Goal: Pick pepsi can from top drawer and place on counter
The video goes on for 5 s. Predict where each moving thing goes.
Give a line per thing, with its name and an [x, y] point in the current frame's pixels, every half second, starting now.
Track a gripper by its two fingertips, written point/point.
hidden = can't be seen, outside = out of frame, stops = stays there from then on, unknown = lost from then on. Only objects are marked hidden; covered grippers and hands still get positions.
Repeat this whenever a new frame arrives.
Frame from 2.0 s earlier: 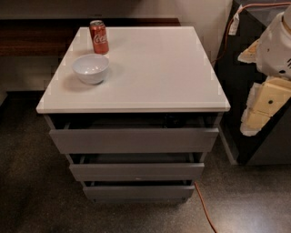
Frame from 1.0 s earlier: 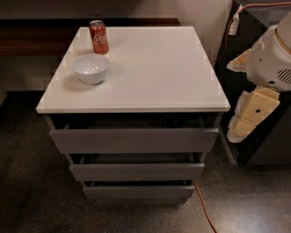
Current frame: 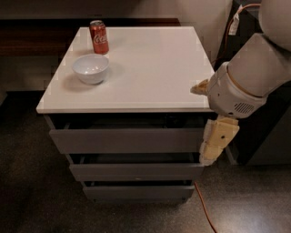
robot gripper: [192, 90]/[205, 162] [186, 97]/[198, 166] [180, 104]/[192, 169] [172, 111]/[184, 173] [161, 121]/[175, 178] [161, 123]/[174, 178] [164, 124]/[175, 176] [167, 125]/[173, 171] [167, 128]/[171, 155] [168, 130]/[171, 142] [168, 130]/[171, 142]

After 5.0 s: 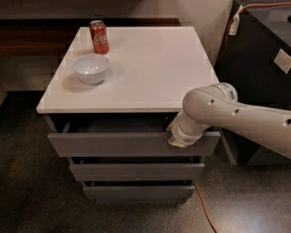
gray top drawer: [134, 137] [134, 137] [134, 137] [134, 139] [134, 139] [134, 140] [133, 142] [133, 143] [133, 143] [133, 144] [132, 145]
blue pepsi can: [171, 122] [171, 122] [172, 124] [172, 125] [172, 126] [172, 127] [173, 131] [173, 131] [173, 132] hidden hidden
robot gripper: [168, 130]/[171, 142] [168, 130]/[171, 142] [168, 132]/[171, 144] [168, 134]/[170, 145] [168, 135]/[170, 146] [168, 136]/[170, 147] [166, 142]/[168, 152] [166, 143]/[168, 153] [165, 143]/[167, 153] [161, 146]/[164, 155] [158, 148]/[160, 156]

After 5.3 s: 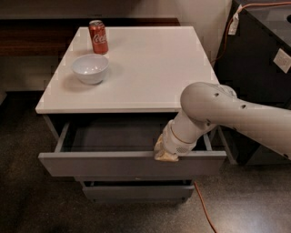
gray top drawer: [132, 146] [132, 149] [132, 152] stops
robot gripper: [156, 150]/[157, 157] [152, 157]/[155, 165] [149, 162]/[151, 169] [141, 157]/[149, 191] [133, 152]/[147, 213] [143, 144]/[152, 205] [160, 137]/[162, 194] [173, 130]/[169, 181] [186, 124]/[175, 168] [186, 128]/[171, 165] [181, 131]/[165, 163]

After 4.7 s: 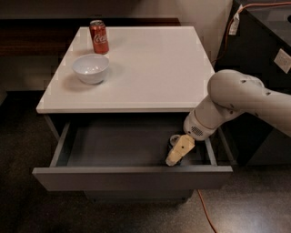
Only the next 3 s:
blue pepsi can: [175, 149] [175, 149] [175, 150] [174, 151] [172, 152] [158, 154] [138, 158]
robot gripper: [186, 129]/[169, 163] [179, 132]/[163, 165] [176, 135]/[162, 167] [177, 136]/[162, 168] [177, 137]/[163, 168] [178, 137]/[164, 168] [179, 137]/[166, 166]

